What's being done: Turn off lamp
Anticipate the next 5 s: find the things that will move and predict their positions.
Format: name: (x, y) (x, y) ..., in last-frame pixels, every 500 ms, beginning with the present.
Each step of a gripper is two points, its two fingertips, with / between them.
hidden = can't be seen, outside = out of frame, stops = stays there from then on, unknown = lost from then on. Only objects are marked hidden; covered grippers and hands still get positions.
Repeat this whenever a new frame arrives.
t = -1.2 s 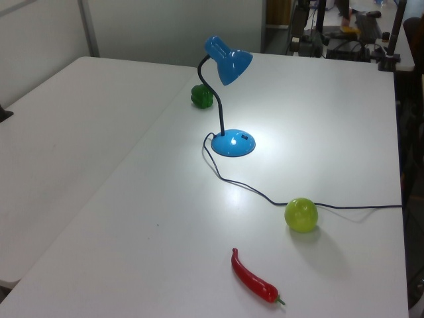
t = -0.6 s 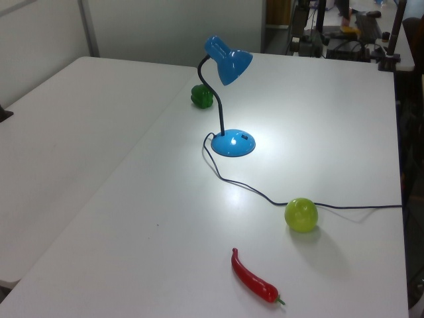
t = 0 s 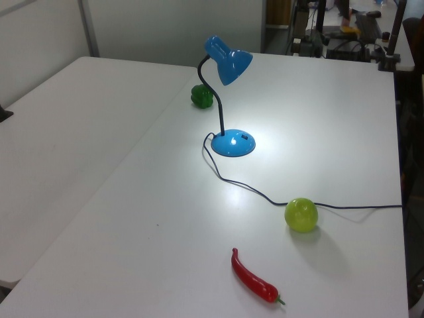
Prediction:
gripper: (295, 42)/(294, 52) (294, 47)/(294, 54) (294, 54)/(294, 54) (294, 57)/(294, 57) (302, 77)/(302, 77) (302, 95)/(302, 95) (285, 116)/(285, 116) (271, 130)/(271, 131) (256, 133)/(255, 133) (248, 136)/(248, 136) (245, 137)/(245, 137)

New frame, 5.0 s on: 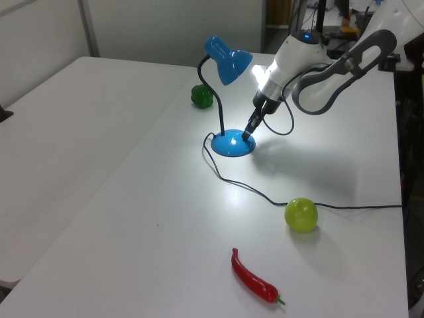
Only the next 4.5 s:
gripper: (245, 137)/(245, 137) (245, 136)/(245, 136) (246, 136)/(246, 136) (247, 137)/(247, 137) (254, 141)/(254, 141) (274, 133)/(272, 137) (294, 108)/(288, 122) (306, 67)/(299, 79) (309, 44)/(297, 55) (302, 43)/(292, 53)

